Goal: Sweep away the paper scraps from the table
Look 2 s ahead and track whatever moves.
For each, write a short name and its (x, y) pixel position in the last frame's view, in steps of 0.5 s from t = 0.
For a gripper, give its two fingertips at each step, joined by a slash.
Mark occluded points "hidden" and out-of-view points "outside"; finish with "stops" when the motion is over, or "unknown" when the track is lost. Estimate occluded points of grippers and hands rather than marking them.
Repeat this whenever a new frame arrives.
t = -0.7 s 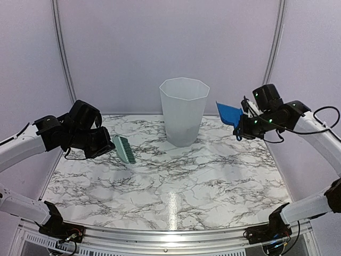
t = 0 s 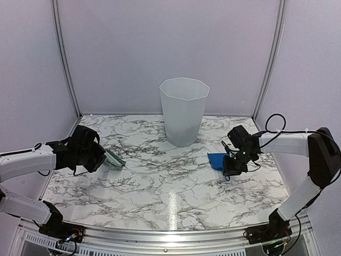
green hand brush: (110, 159) (112, 165) (112, 166) stops
robot's left gripper: (104, 157)/(104, 157) (100, 169)/(105, 160) (91, 172)/(97, 156) (80, 168)/(90, 150) (61, 116)/(79, 101)
robot's right gripper: (224, 173)/(226, 174) (220, 174)/(231, 175) (215, 149)/(232, 151) (218, 140)/(235, 142) (229, 96)/(247, 99)

